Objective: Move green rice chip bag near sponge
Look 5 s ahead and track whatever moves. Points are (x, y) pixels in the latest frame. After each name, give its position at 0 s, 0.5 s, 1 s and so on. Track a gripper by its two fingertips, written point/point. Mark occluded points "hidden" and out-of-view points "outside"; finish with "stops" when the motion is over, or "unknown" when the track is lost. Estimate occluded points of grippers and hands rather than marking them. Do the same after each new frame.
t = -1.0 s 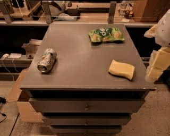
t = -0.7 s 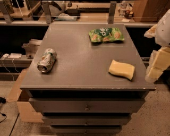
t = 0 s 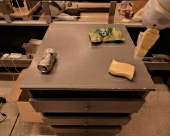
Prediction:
green rice chip bag: (106, 35) (106, 35) (106, 35) (106, 35) (106, 35) (106, 35) (106, 35) (106, 35) (106, 36) (107, 33) (108, 30)
robot gripper: (137, 58)/(138, 47) (124, 47)/(126, 36) (120, 44)/(121, 32) (117, 43)/(119, 31) (114, 43)/(116, 31) (111, 42)/(112, 31) (107, 43)/(109, 31) (104, 44)/(106, 32) (103, 44)/(105, 33) (104, 39)/(105, 34) (106, 33)/(107, 31)

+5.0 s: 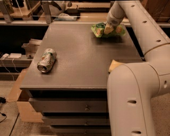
green rice chip bag: (108, 30) (108, 26) (105, 28) (104, 34) (108, 39) (112, 43) (115, 48) (116, 51) (116, 52) (118, 52) (118, 52)
yellow sponge: (122, 70) (122, 70) (122, 70) (122, 70) (122, 70) (122, 70) (122, 70) (123, 71) (124, 71) (125, 69) (125, 69)
robot gripper: (106, 33)/(107, 31) (106, 29)/(107, 27) (104, 31)/(104, 28) (103, 37)/(104, 34) (105, 42)/(106, 38) (109, 46)/(109, 43) (110, 51)/(111, 47) (111, 55)/(112, 51) (112, 56)/(113, 52) (114, 57)/(115, 49) (115, 58)/(116, 46)

